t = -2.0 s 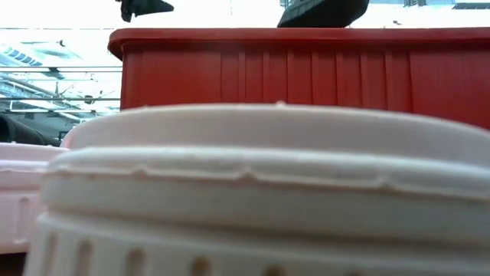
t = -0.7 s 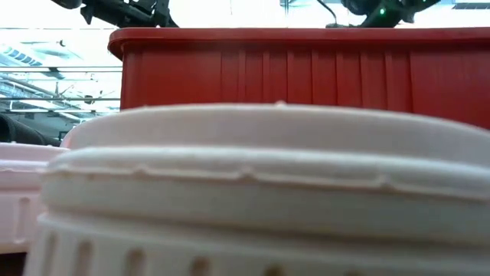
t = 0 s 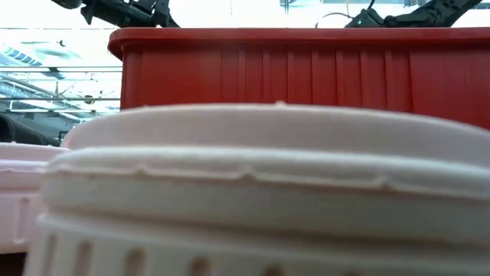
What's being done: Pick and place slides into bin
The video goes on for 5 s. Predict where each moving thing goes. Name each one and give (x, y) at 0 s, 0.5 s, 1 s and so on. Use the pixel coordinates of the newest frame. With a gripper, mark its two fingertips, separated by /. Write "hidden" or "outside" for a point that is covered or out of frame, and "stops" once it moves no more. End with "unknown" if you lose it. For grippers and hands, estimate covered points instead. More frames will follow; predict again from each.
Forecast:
right gripper: (322, 107)/(318, 109) (316, 126)/(313, 128) (313, 138)/(310, 140) (310, 144)/(307, 146) (309, 150)/(304, 151) (308, 154)/(301, 156) (310, 155)/(298, 158) (315, 144)/(300, 147) (317, 140)/(302, 143) (320, 130)/(305, 134) (326, 107)/(312, 112)

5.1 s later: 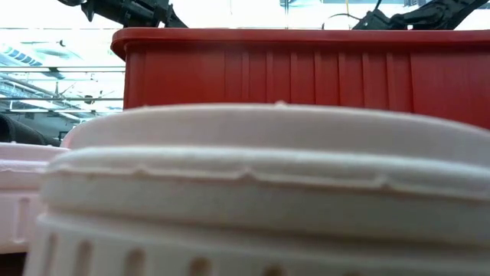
left gripper: (194, 33)/(186, 44) (187, 20)/(179, 32) (176, 2)/(175, 20) (173, 0)/(171, 0) outside outside outside (245, 11)/(228, 0) (256, 32)/(240, 13) (257, 84)/(247, 56) (279, 141)/(262, 115)
right gripper: (328, 101)/(314, 106) (335, 71)/(322, 77) (332, 40)/(322, 49) (318, 8)/(314, 22) outside outside outside outside outside (317, 0)/(320, 2) (317, 0)/(320, 3)

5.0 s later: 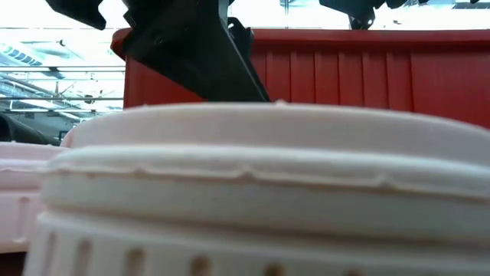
pink slide sandal: (268, 201) (258, 203) (253, 168) (266, 96) (248, 63) (220, 31) (218, 12) (233, 8) (245, 4) (253, 2) (252, 4)
left gripper: (279, 141)/(262, 115) (262, 142)/(266, 130) (247, 136)/(250, 131) (248, 103)/(250, 101) (236, 56)/(239, 55) (211, 15)/(214, 14) outside outside outside outside outside

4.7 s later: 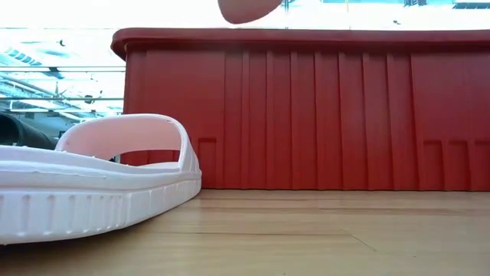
pink slide sandal: (250, 2) (253, 6) (259, 6) (253, 4) (254, 0) (254, 0) (257, 1) (266, 2) (284, 2) (302, 4) hidden

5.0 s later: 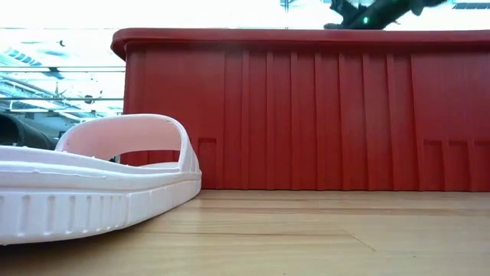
left gripper: outside (214, 37)/(204, 46) (204, 41)/(194, 50) (198, 42)/(189, 52) (200, 41)/(191, 51) (202, 40)/(193, 51) (202, 40)/(193, 51) (201, 41)/(192, 51) (201, 41)/(192, 51) (204, 38)/(195, 49) (207, 35)/(198, 46)
right gripper: (318, 54)/(315, 56) (325, 88)/(322, 90) (324, 112)/(321, 114) (324, 131)/(321, 134) (325, 144)/(322, 145) (326, 153)/(322, 155) (327, 153)/(317, 155) (324, 150)/(309, 153) (323, 134)/(308, 138) (316, 134)/(302, 138) (308, 138)/(294, 142)

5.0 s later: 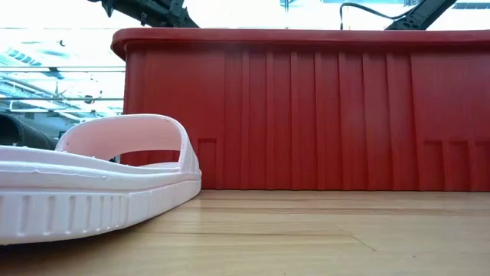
left gripper: (207, 35)/(198, 46) (207, 35)/(198, 46) (207, 35)/(198, 46) (206, 35)/(197, 45) (203, 31)/(195, 41) (195, 23)/(190, 32) (186, 15)/(185, 24) (178, 6)/(179, 13) (173, 0)/(174, 5) outside outside
right gripper: (308, 138)/(294, 142) (305, 141)/(291, 145) (304, 142)/(290, 145) (306, 135)/(292, 138) (305, 129)/(292, 133) (306, 94)/(296, 100) (307, 59)/(299, 67) (304, 24)/(299, 36) (299, 3)/(295, 19) outside outside

